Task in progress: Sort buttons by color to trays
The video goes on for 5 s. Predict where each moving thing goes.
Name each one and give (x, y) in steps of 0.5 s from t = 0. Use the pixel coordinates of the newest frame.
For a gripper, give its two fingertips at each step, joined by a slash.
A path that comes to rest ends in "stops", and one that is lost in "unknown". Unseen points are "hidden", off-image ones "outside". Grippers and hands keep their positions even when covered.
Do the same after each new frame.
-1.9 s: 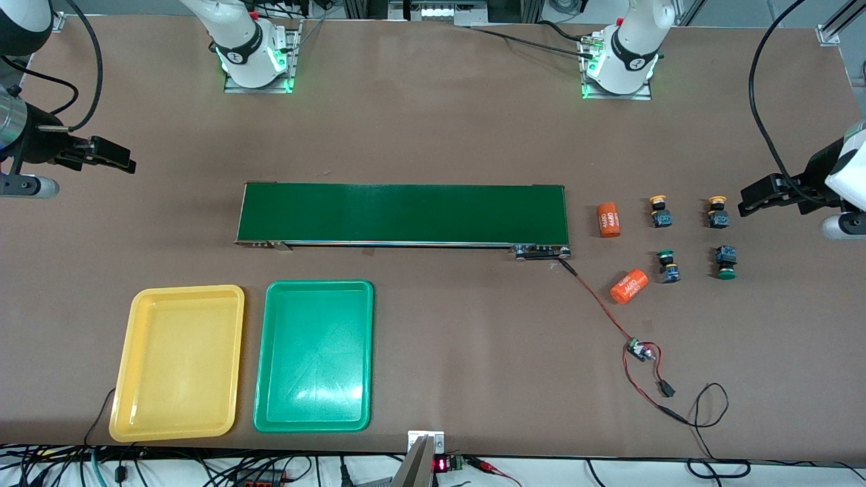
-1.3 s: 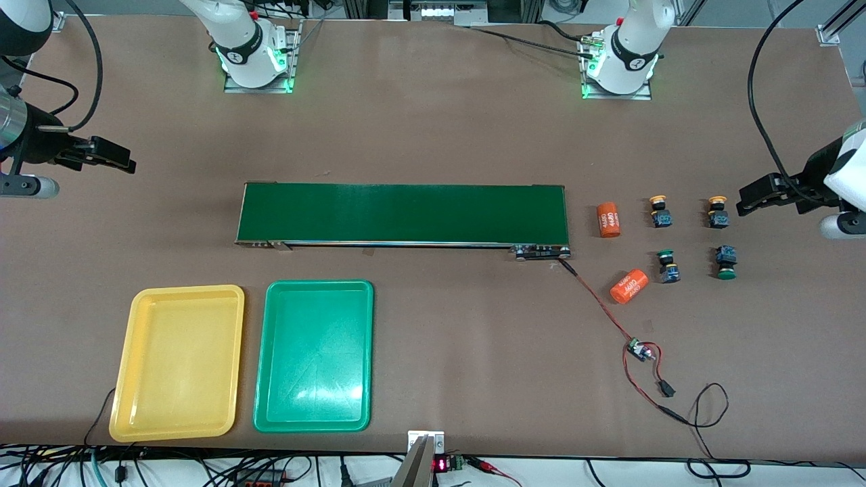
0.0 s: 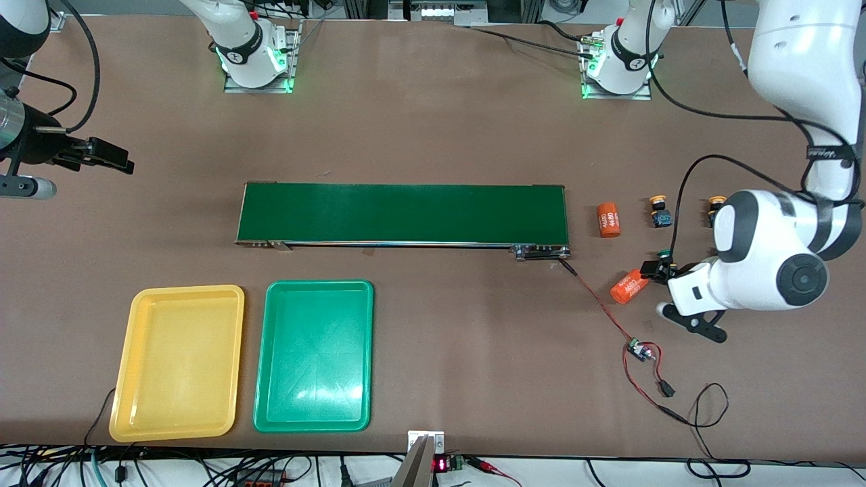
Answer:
orange cylinder: (629, 285) (629, 285) (629, 286) (631, 288) (624, 285) (594, 258) (565, 232) (544, 215) (533, 209) (530, 210) (526, 211)
robot's left gripper: (644, 275)/(679, 293) (633, 284)/(661, 309) (625, 273)/(651, 297) (625, 278)/(640, 292) (629, 278)/(643, 292) (594, 237)/(603, 257) (561, 216)/(562, 237) (540, 203)/(537, 223) (542, 198)/(540, 217) (542, 193)/(541, 224) (565, 192)/(568, 230)

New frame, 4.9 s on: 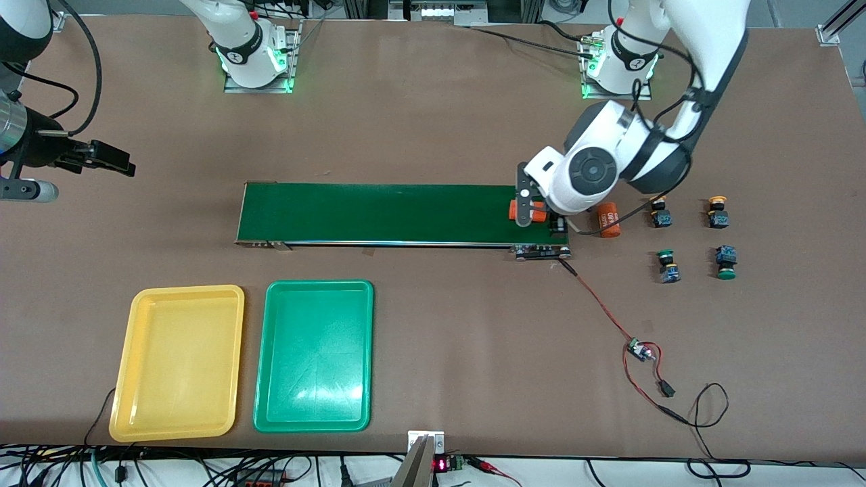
orange cylinder: (528, 211) (521, 211) (513, 210) (506, 210) (500, 210) (492, 210) (485, 210) (477, 210) (470, 210) (463, 210) (455, 210)
robot's left gripper: (552, 188)/(553, 225) (630, 219)/(645, 256) (678, 239)/(707, 269) (666, 222)/(700, 234) (652, 215)/(685, 221) (645, 207)/(676, 210) (645, 208)/(674, 210) (648, 211)/(665, 212) (653, 214)/(668, 217) (601, 210)/(617, 213) (547, 205)/(563, 207)

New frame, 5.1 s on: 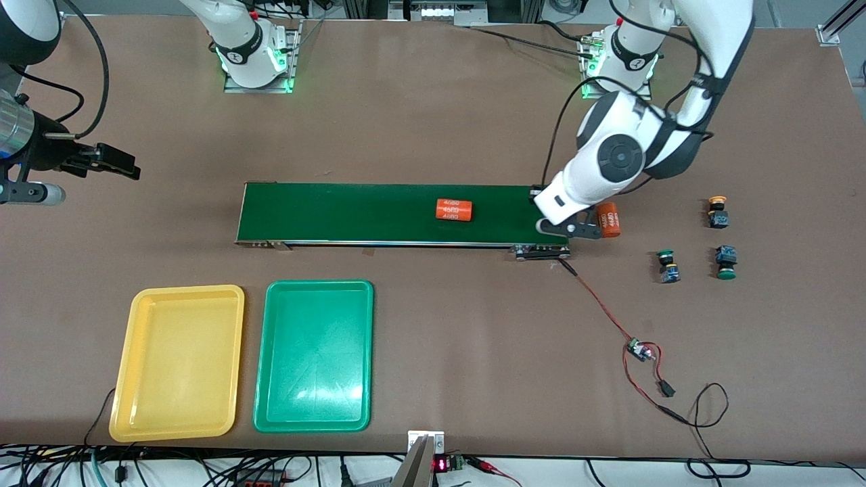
orange cylinder: (453, 210) (447, 210) (438, 210) (430, 210) (422, 210) (414, 210) (405, 209) (396, 208) (388, 208) (380, 208) (372, 208)
orange cylinder: (609, 219) (609, 219) (609, 219) (609, 219) (609, 219) (608, 219) (607, 222) (607, 229) (572, 220) (548, 214) (542, 214)
yellow push button: hidden hidden (521, 211) (513, 211) (505, 211) (497, 211) (489, 211) (481, 211) (472, 211) (464, 211) (456, 211)
robot's left gripper: (540, 205)/(556, 207) (518, 208)/(533, 210) (517, 218)/(552, 220) (584, 223)/(621, 224) (595, 218)/(629, 219) (589, 214)/(621, 217) (595, 218)/(612, 219) (607, 225)/(624, 232) (561, 206)/(574, 220) (549, 203)/(554, 221) (545, 204)/(547, 222)

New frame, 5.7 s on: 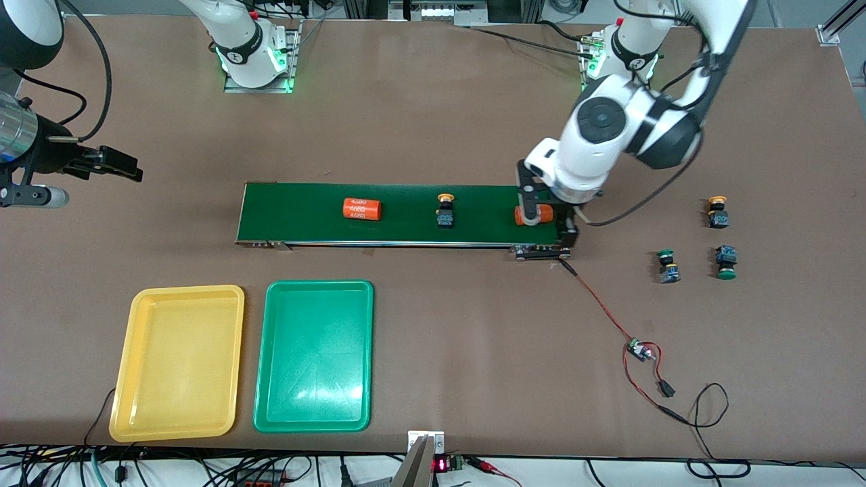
orange cylinder: (361, 208) (352, 208) (344, 208) (340, 208) hidden hidden (311, 208) (304, 208) (296, 207) (287, 207) (278, 207)
orange cylinder: (533, 214) (524, 214) (516, 214) (508, 214) (500, 214) (492, 214) (483, 214) (475, 212) (468, 212) (459, 212) (450, 212)
yellow push button: (445, 211) (436, 210) (428, 210) (420, 210) (412, 210) (404, 210) (395, 210) (388, 208) (382, 207) (373, 208) (354, 214)
green push button: (668, 265) (668, 265) (668, 265) (662, 262) (649, 256) (636, 250) (568, 214) hidden hidden (529, 210) (523, 210)
robot's left gripper: (555, 206)/(562, 243) (660, 239)/(686, 270) (660, 256)/(694, 265) (650, 264)/(681, 267) (659, 270)/(670, 271) (633, 251)/(645, 254) (564, 217)/(576, 220) (536, 203)/(548, 206) (531, 210)/(543, 213) (529, 212)/(561, 220) (632, 238)/(668, 235)
robot's right gripper: (90, 175)/(138, 177) (108, 178)/(155, 178) (149, 190)/(194, 188) (200, 193)/(242, 192) (280, 191)/(320, 192) (330, 201)/(368, 205) (353, 213)/(391, 218) (352, 216)/(390, 220) (358, 214)/(395, 213) (351, 218)/(385, 216) (346, 226)/(362, 225)

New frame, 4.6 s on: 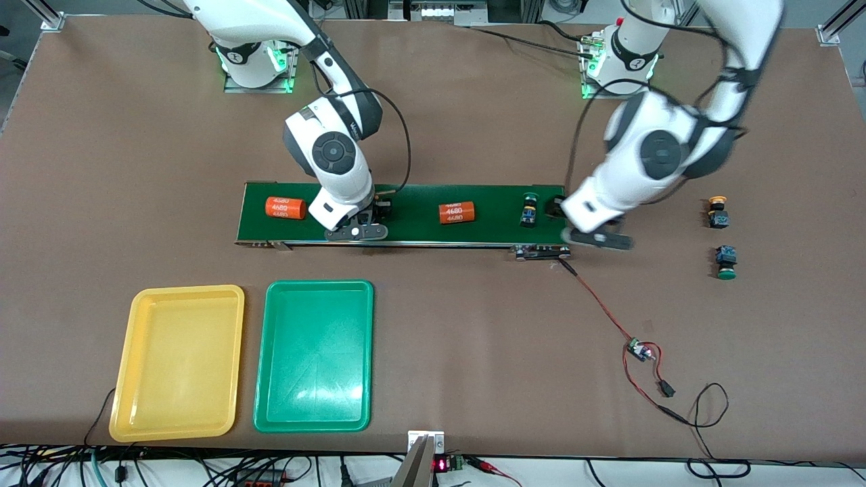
orange cylinder: (284, 207) (277, 207) (270, 207) (261, 207) (252, 207) (244, 207) (239, 201) (235, 192) (230, 189) stops
orange cylinder: (456, 212) (447, 212) (440, 212) (432, 211) (424, 211) (415, 211) (406, 211) (398, 211) (390, 211) (381, 211) (373, 211)
yellow push button: (371, 208) (332, 217) (256, 230) (189, 254) (153, 288) (154, 310) (157, 322) (160, 331) (163, 335) stops
yellow push button: (717, 211) hidden (717, 211) (717, 211) (717, 211) (719, 212) (689, 216) (649, 220) hidden hidden hidden
green push button: (529, 210) (521, 210) (513, 210) (505, 210) (497, 210) (488, 210) (479, 210) (471, 210) (463, 210) (455, 210) (446, 210)
robot's left gripper: (549, 217)/(587, 223) (647, 239)/(682, 235) (690, 234)/(726, 231) (697, 211)/(730, 210) (705, 209)/(739, 211) (704, 209)/(728, 211) (713, 215)/(728, 217) (657, 229)/(673, 234) (578, 222)/(593, 227) (538, 209)/(553, 213) (523, 210)/(538, 215)
robot's right gripper: (352, 221)/(378, 219) (332, 228)/(349, 227) (239, 247)/(260, 247) (158, 268)/(178, 267) (140, 304)/(159, 302) (148, 324)/(166, 322) (140, 337)/(158, 335) (146, 346)/(164, 344) (145, 345)/(168, 342) (135, 344)/(175, 340) (135, 336)/(176, 331)

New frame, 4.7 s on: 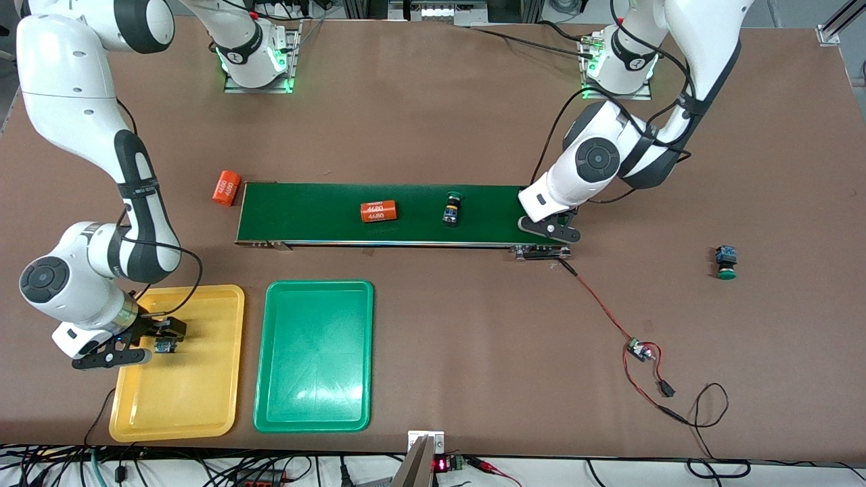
orange cylinder: (377, 211) (370, 211) (362, 211) (353, 211) (345, 210) (337, 210) hidden hidden (311, 211) (302, 211) (294, 211)
yellow push button: hidden hidden (520, 216) (512, 216) (503, 216) (495, 215) (486, 215) (478, 215) (469, 215) (460, 215) (452, 215)
green push button: (451, 210) (443, 210) (435, 210) (426, 210) (418, 210) (410, 210) (401, 210) (393, 210) (384, 210) (376, 210) (368, 211)
green push button: (725, 262) (725, 262) (725, 262) hidden hidden (725, 262) (725, 261) (715, 260) (676, 254) (606, 234) (544, 216)
robot's left gripper: (529, 209)/(543, 213) (519, 212)/(543, 219) (564, 228)/(604, 232) (673, 257)/(711, 253) (732, 259)/(767, 262) (716, 257)/(748, 261) (715, 256)/(734, 260) (715, 254)/(729, 258) (663, 252)/(678, 259) (580, 236)/(596, 241) (535, 217)/(551, 218)
robot's right gripper: (138, 342)/(178, 338) (131, 328)/(172, 325) (144, 299)/(186, 299) (187, 250)/(230, 258) (244, 230)/(286, 239) (295, 230)/(335, 234) (323, 209)/(361, 215) (336, 203)/(372, 211) (344, 199)/(379, 207) stops

